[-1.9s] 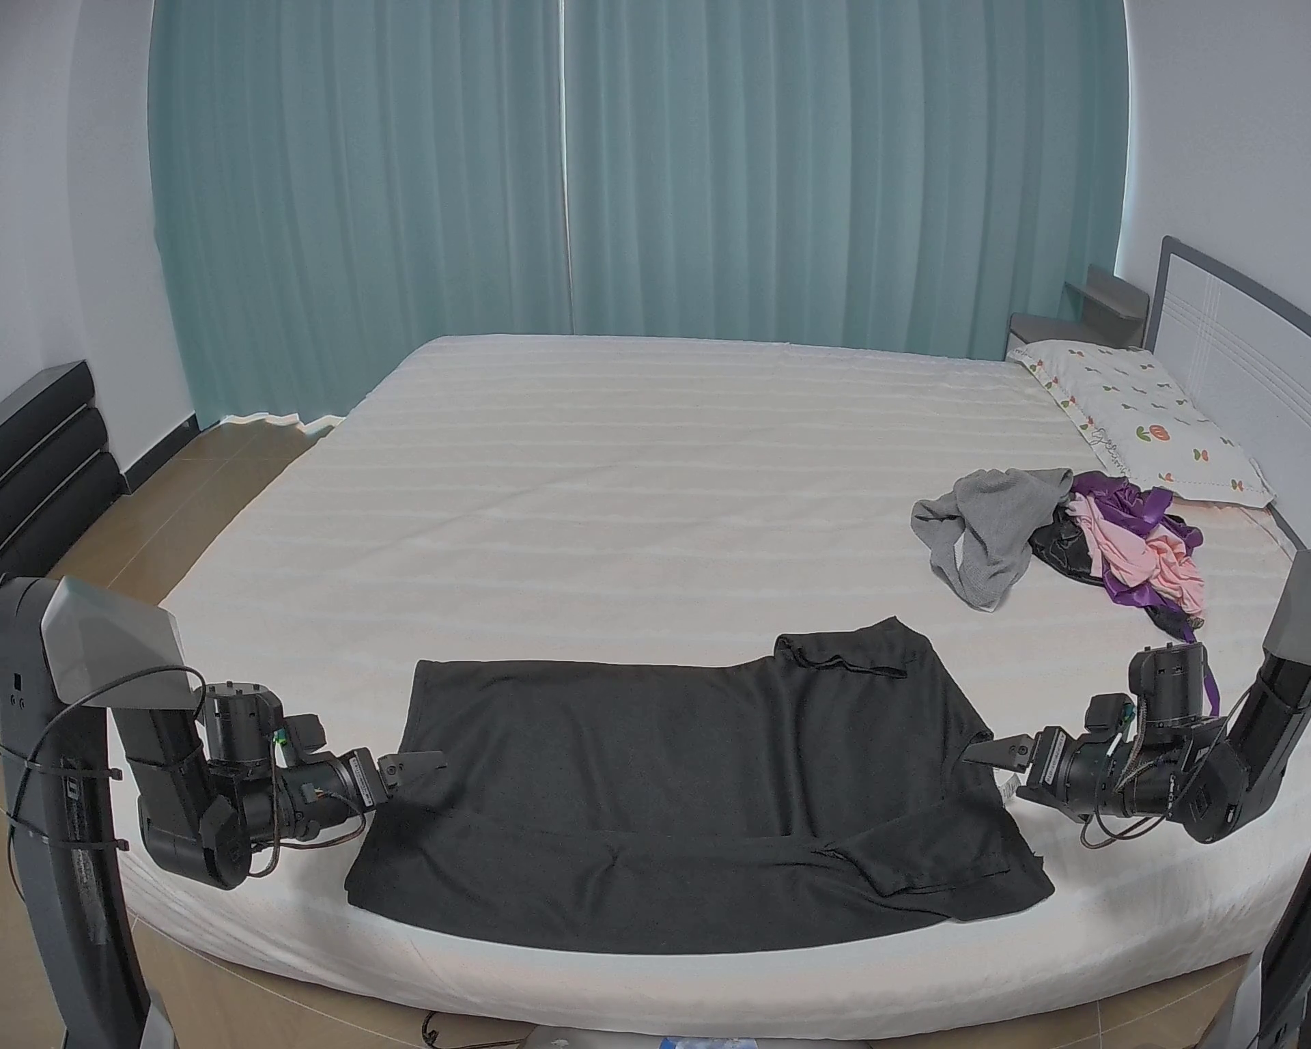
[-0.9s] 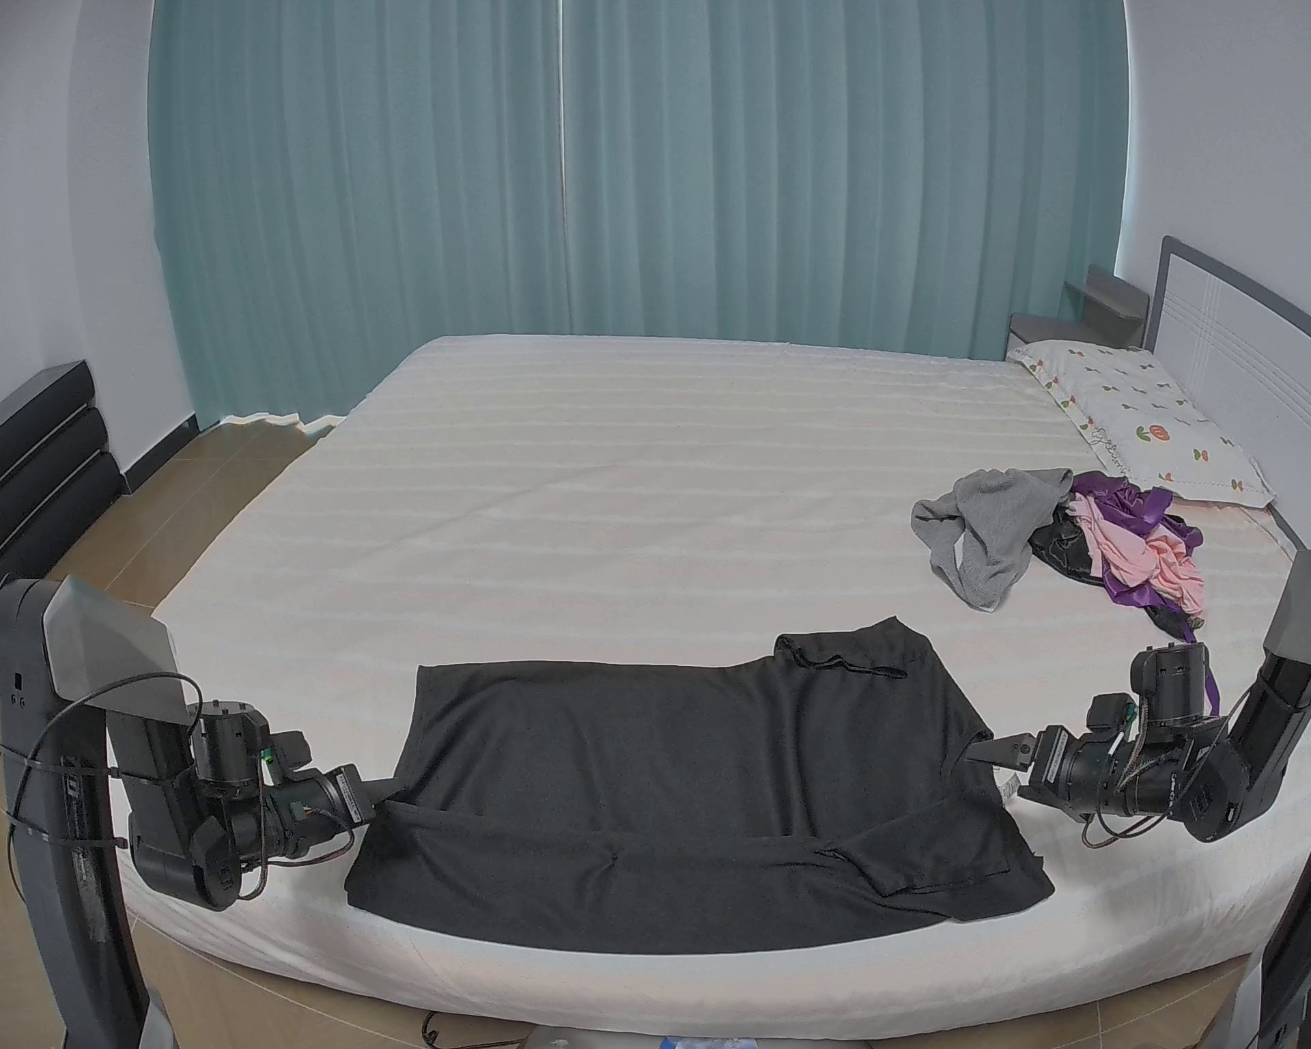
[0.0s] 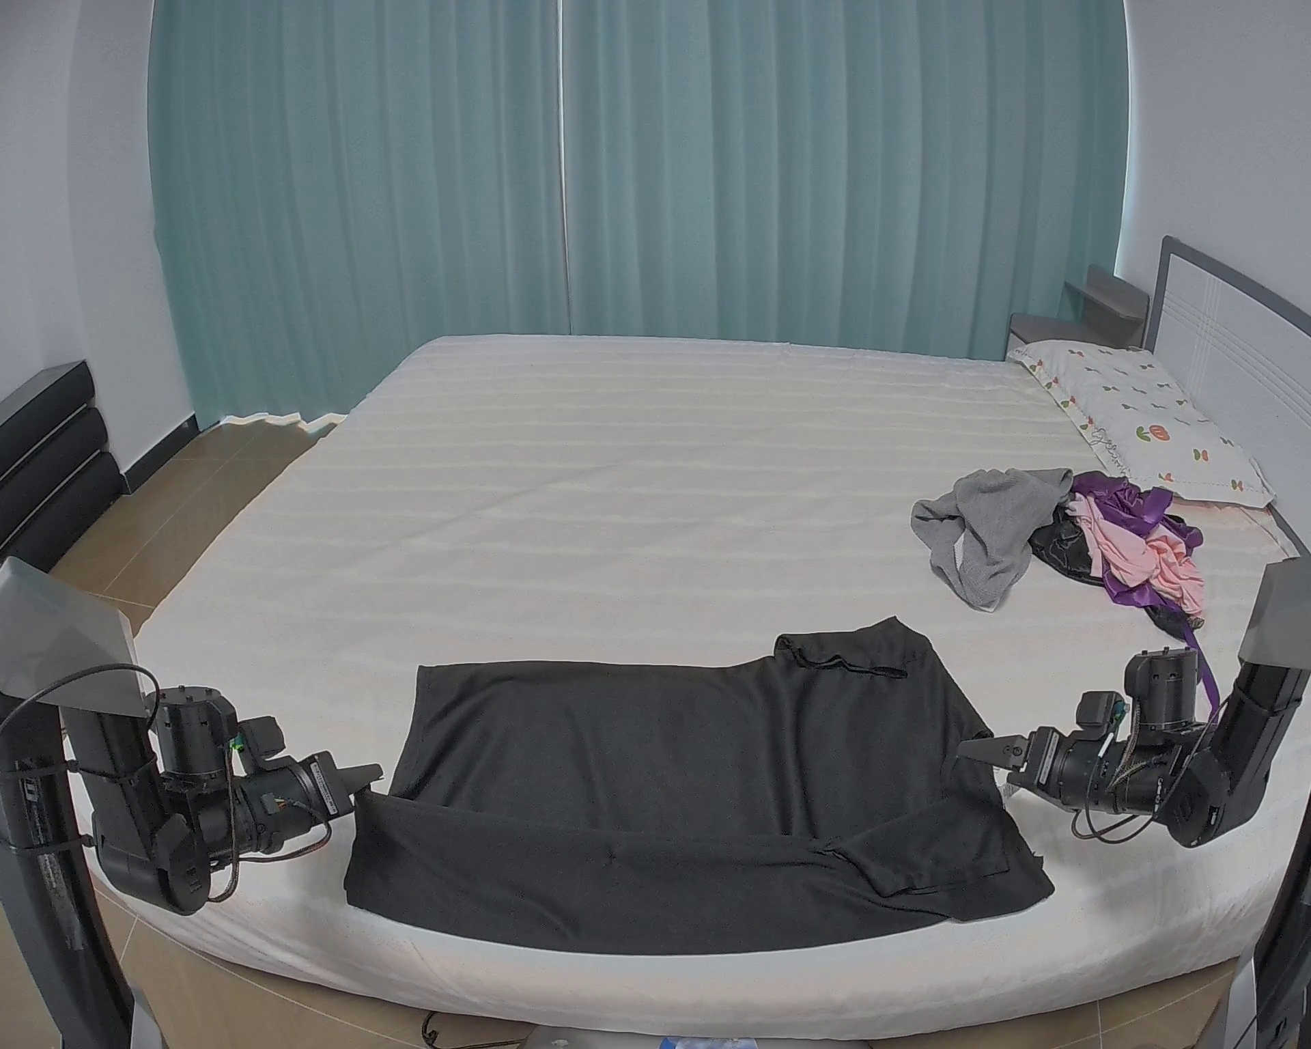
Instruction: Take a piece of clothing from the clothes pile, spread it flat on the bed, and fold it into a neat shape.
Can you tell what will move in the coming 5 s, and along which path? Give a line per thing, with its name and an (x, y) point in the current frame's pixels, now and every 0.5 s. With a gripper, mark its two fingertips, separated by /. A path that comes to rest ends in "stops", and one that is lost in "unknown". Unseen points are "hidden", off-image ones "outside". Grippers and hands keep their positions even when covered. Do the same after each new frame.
robot's left gripper: (374, 773)/(378, 771) (374, 773)/(378, 771) (374, 773)/(378, 771) (375, 771)/(378, 770) (373, 770)/(376, 768) (365, 777)/(369, 775) (350, 798)/(354, 797) (336, 801)/(340, 799) (328, 807)/(332, 805) (339, 831)/(342, 829) (338, 837)/(342, 835)
robot's right gripper: (961, 752)/(1010, 780) (942, 779)/(989, 797) (941, 775)/(987, 793) (948, 790)/(980, 802) (983, 789)/(985, 790) (1012, 790)/(1014, 791) (1038, 795)/(1040, 796) (1059, 804)/(1061, 805) (1070, 809)/(1073, 809) (1071, 839)/(1074, 839) (1072, 855)/(1075, 855)

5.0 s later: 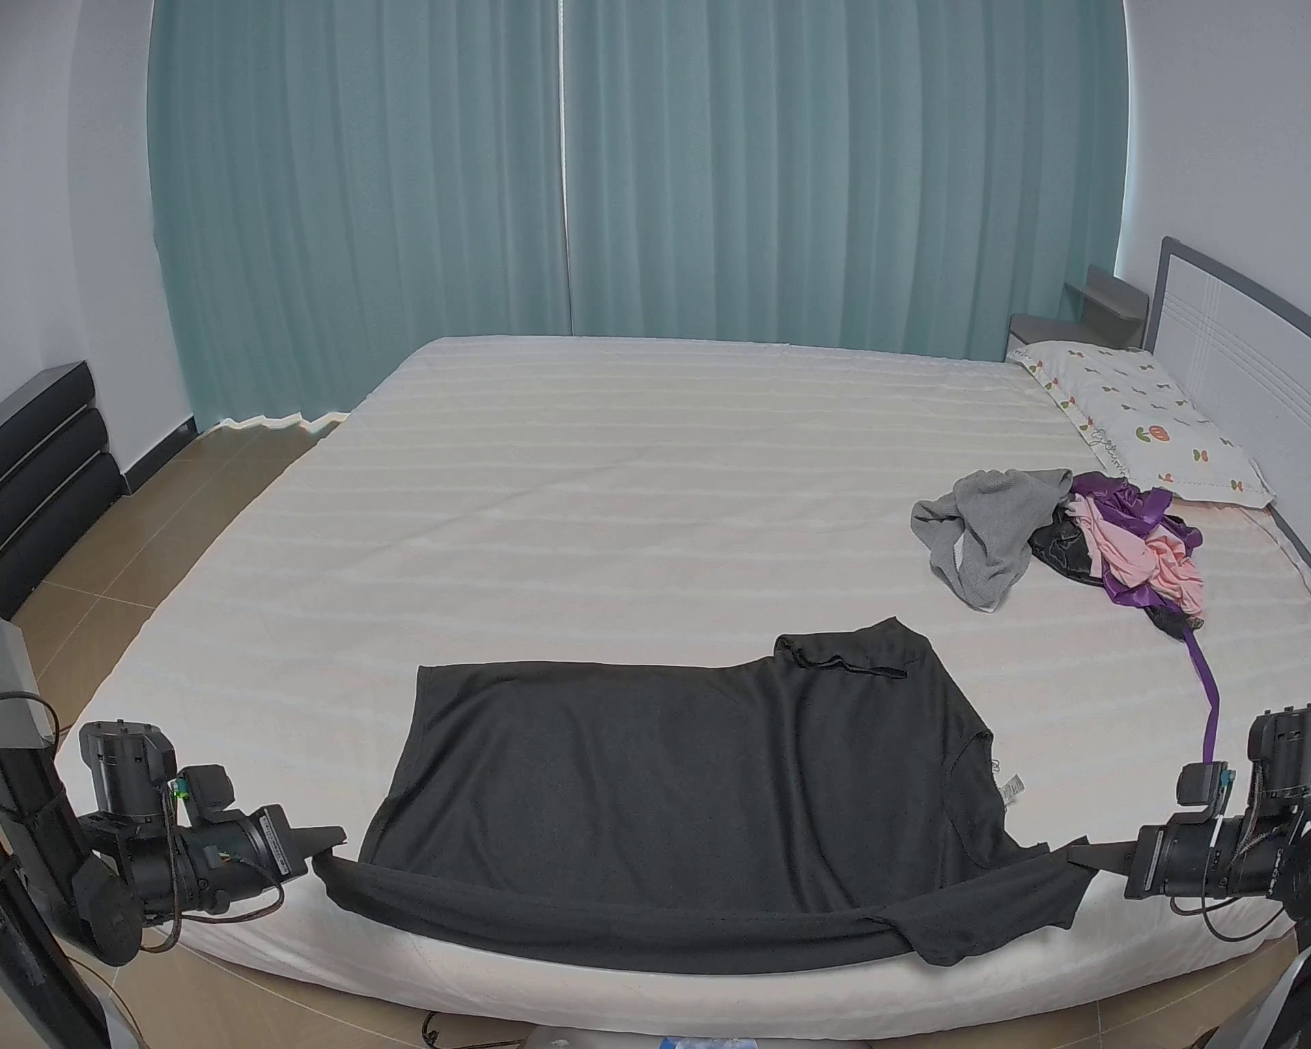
black T-shirt: (705, 809) (704, 809) (703, 808) (703, 807) (703, 807) (703, 807) (703, 807) (703, 804) (702, 789) (700, 769) (699, 750)
robot's left gripper: (338, 837)/(342, 835) (347, 819)/(351, 817) (357, 817)/(361, 815) (371, 816)/(376, 814) (380, 822)/(384, 820) (368, 833)/(401, 817) (355, 842)/(411, 801) (343, 863)/(384, 806) stops
robot's right gripper: (1072, 855)/(1075, 855) (1056, 828)/(1060, 828) (1023, 817)/(1026, 817) (1009, 811)/(1013, 811) (995, 812)/(998, 812) (979, 820)/(997, 821) (970, 800)/(1023, 821) (965, 831)/(1015, 864) (937, 853)/(990, 895) (928, 816)/(976, 862) (922, 819)/(967, 873)

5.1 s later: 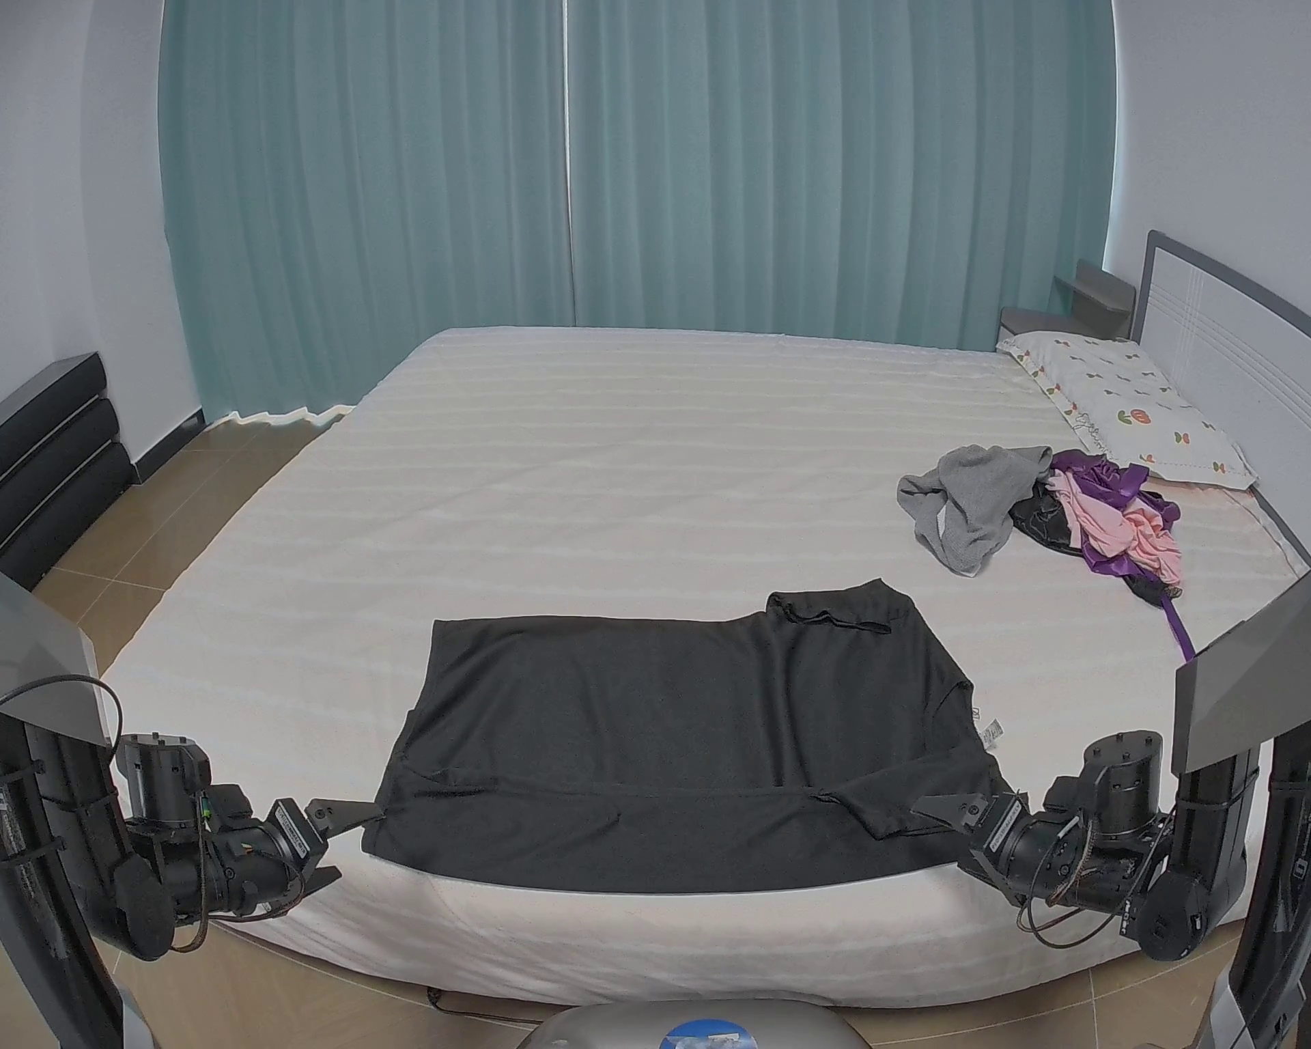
robot's right gripper: (920, 809)/(963, 864) (910, 775)/(952, 833) (909, 783)/(951, 840) (907, 775)/(948, 831) (933, 803)/(935, 806) (938, 814)/(940, 817) (935, 832)/(952, 853) (955, 769)/(998, 826) (951, 768)/(992, 819) (970, 803)/(981, 817) (987, 818)/(989, 821)

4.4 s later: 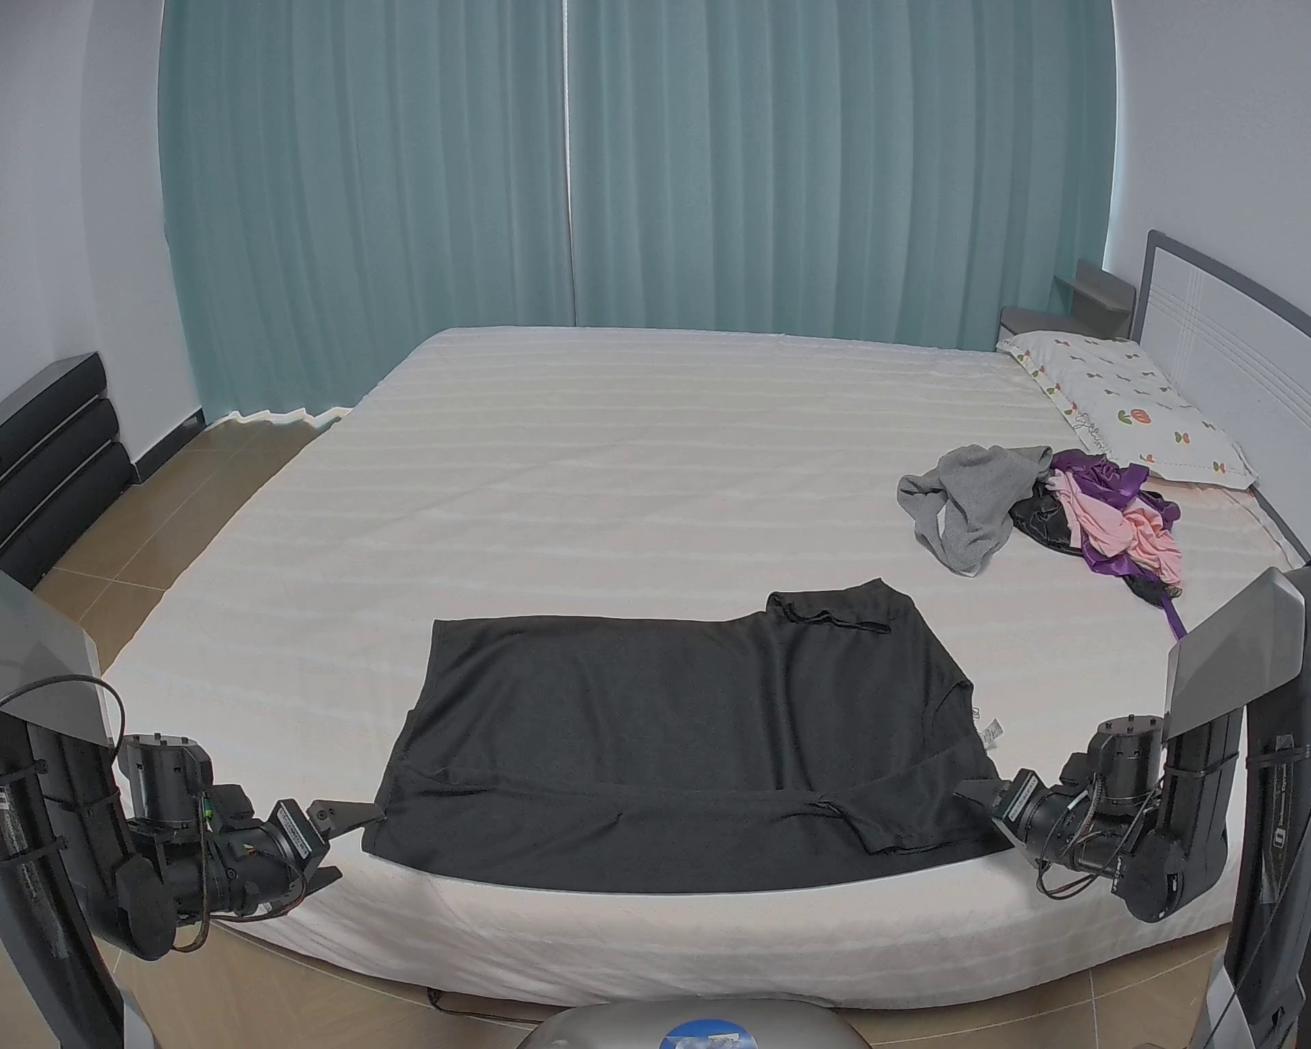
black T-shirt: (699, 746) (699, 746) (699, 746) (699, 750) (702, 779) (705, 815) stops
robot's left gripper: (338, 872)/(379, 815) (337, 873)/(379, 816) (337, 872)/(379, 816) (336, 867)/(377, 811) (335, 865)/(376, 808) (333, 838)/(373, 782) (351, 777)/(394, 723) (351, 775)/(393, 719) (360, 732)/(403, 675) (399, 670)/(450, 622) (411, 689)/(466, 645)
robot's right gripper: (959, 790)/(988, 823) (984, 816)/(986, 818) (995, 822)/(997, 824) (988, 780)/(1026, 833) (1023, 739)/(1054, 797) (1021, 739)/(1051, 797) (1015, 745)/(1047, 803) (1009, 753)/(1042, 810) (997, 761)/(1032, 817) (991, 768)/(1027, 822) (984, 775)/(1021, 828)

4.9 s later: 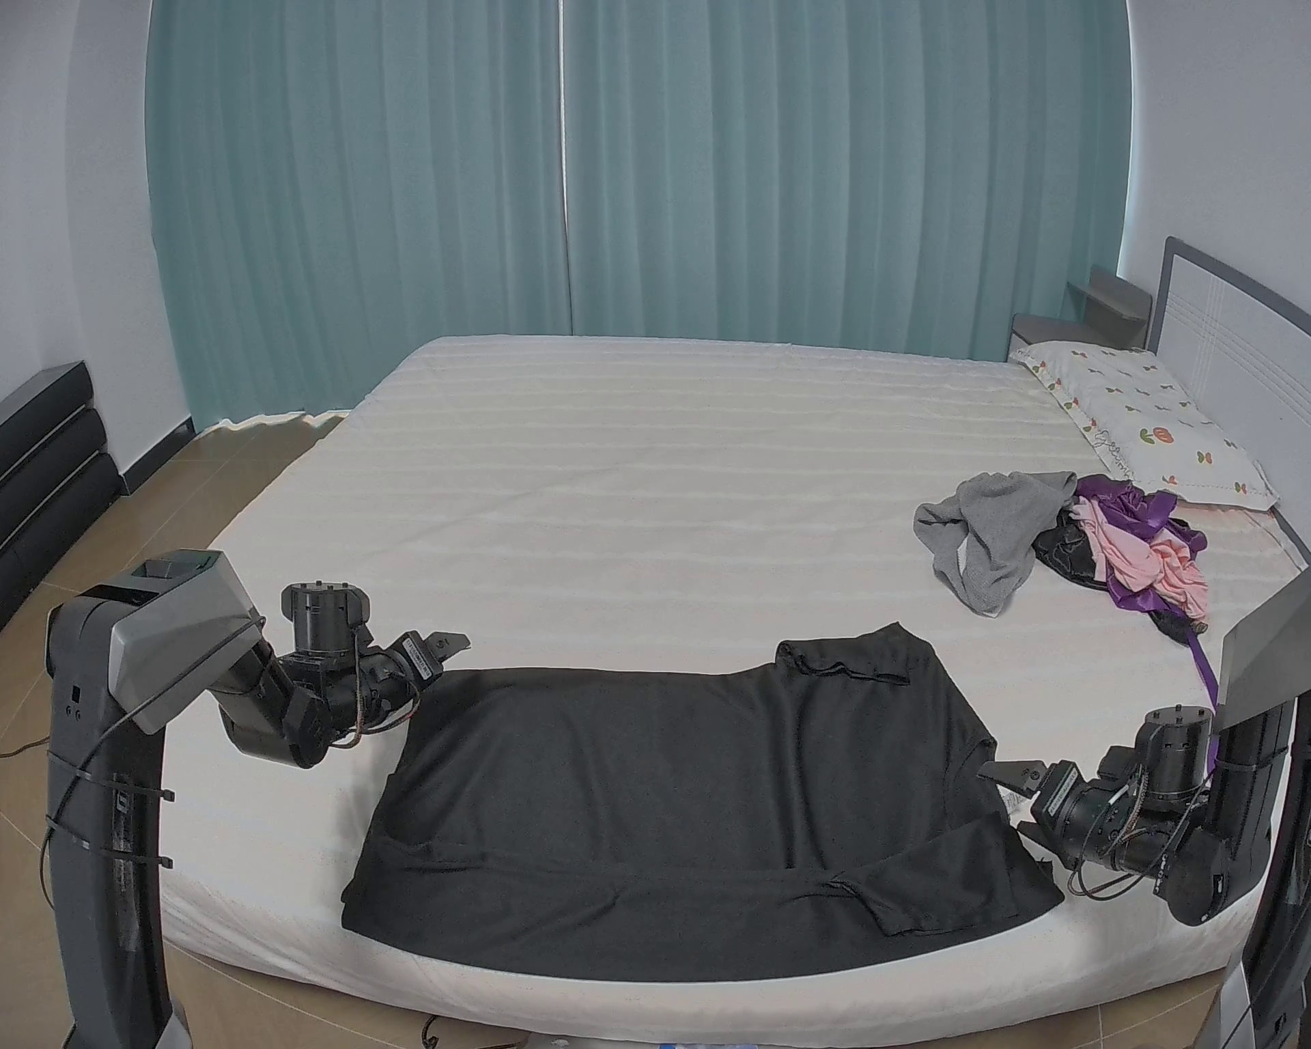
robot's left gripper: (410, 688)/(465, 644) (425, 678)/(455, 655) (414, 643)/(417, 640) (415, 643)/(418, 640) (413, 647)/(415, 644) (412, 659)/(414, 656) stops
robot's right gripper: (984, 774)/(1022, 828) (982, 773)/(1020, 827) (979, 771)/(1017, 824) (970, 736)/(1008, 789) (892, 683)/(941, 734) (837, 648)/(892, 698) (824, 630)/(879, 679) (828, 526)/(876, 576) (856, 537)/(905, 583) (901, 590)/(953, 625) (895, 615)/(945, 647)

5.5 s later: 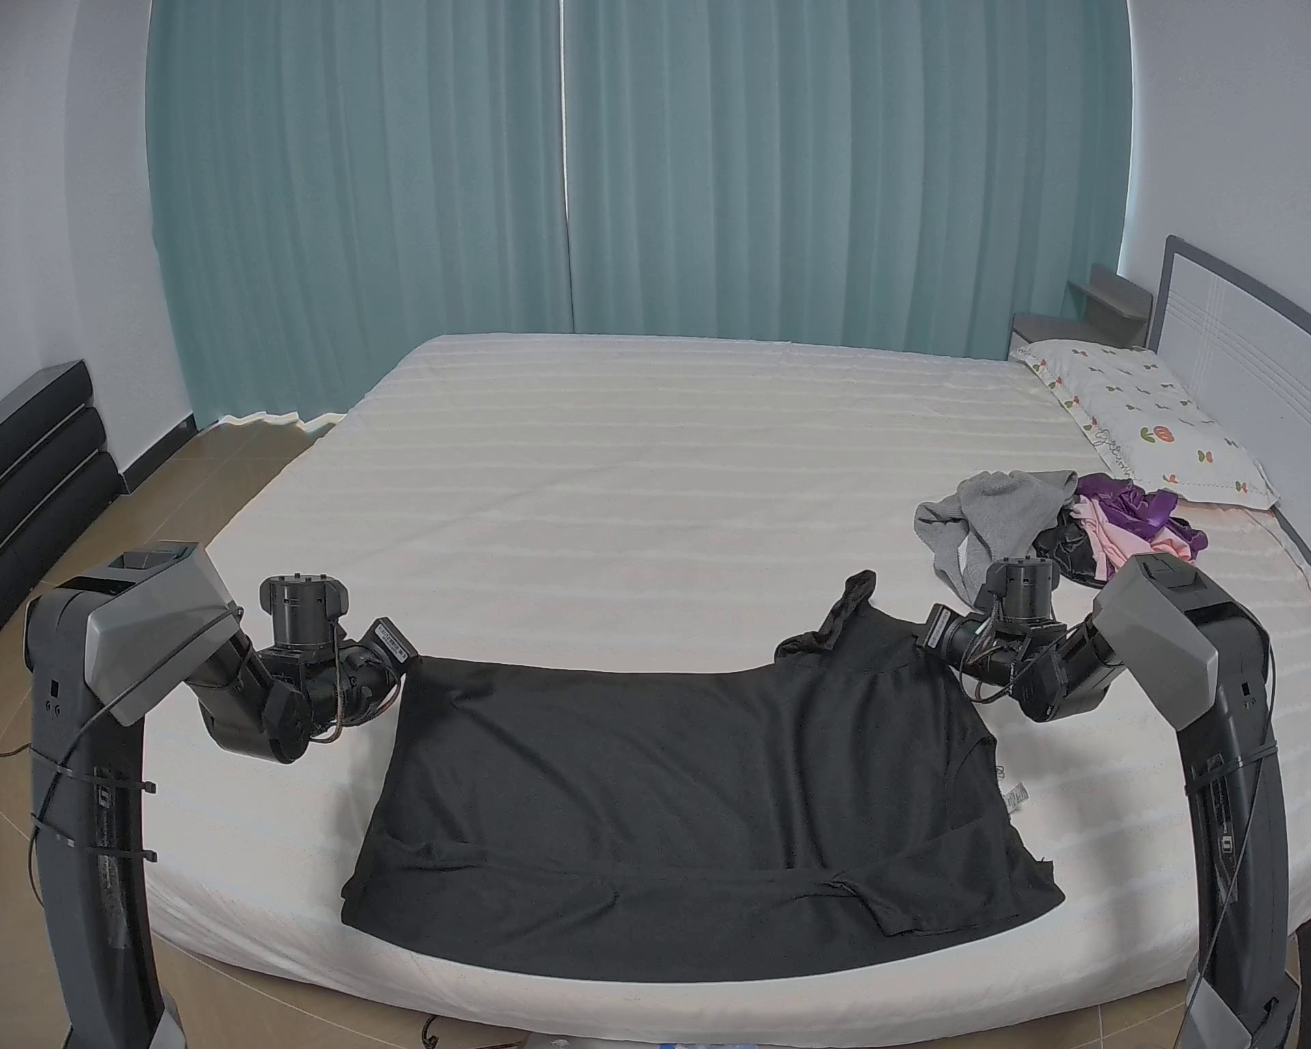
black T-shirt: (701, 807) (699, 799) (696, 789) (694, 787) (692, 786) (691, 786) (693, 796) (695, 813) (698, 829) (701, 846) (703, 856)
robot's left gripper: (412, 660)/(414, 657) (400, 637)/(402, 634) (389, 631)/(391, 628) (375, 619)/(377, 616) (368, 607)/(370, 603) (366, 609)/(369, 606) (373, 631)/(376, 627) (372, 655)/(374, 652) (367, 686)/(369, 683) (362, 730)/(365, 727) (361, 779)/(364, 776)
robot's right gripper: (919, 635)/(922, 637) (932, 605)/(934, 607) (955, 592)/(957, 595) (959, 589)/(962, 592) (969, 579)/(972, 581) (967, 604)/(969, 607) (972, 630)/(974, 632) (981, 658)/(983, 660) (993, 676)/(995, 679) (1001, 738)/(1003, 740) (1013, 778)/(1016, 779)

